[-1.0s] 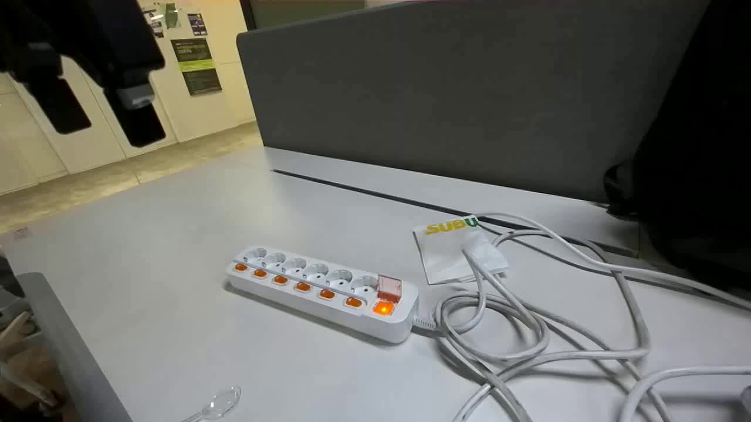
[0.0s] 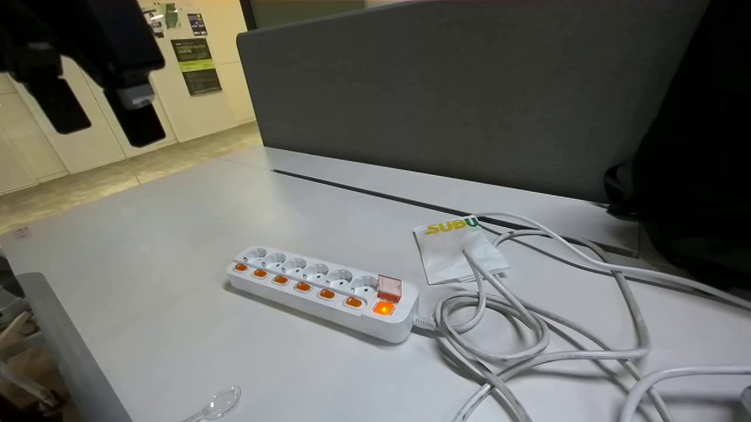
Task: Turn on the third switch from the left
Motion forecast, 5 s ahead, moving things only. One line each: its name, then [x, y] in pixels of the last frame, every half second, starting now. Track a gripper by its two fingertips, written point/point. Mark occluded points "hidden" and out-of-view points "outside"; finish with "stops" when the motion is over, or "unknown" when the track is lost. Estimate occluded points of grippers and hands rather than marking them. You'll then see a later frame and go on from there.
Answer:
black robot gripper: [74, 129]/[149, 141] [117, 120]/[188, 124] [188, 169]/[232, 171] [228, 213]/[243, 214] [250, 244]/[255, 241] [255, 254]/[260, 251] [259, 264]/[264, 260] [262, 273]/[267, 268] [265, 281]/[270, 277] stops

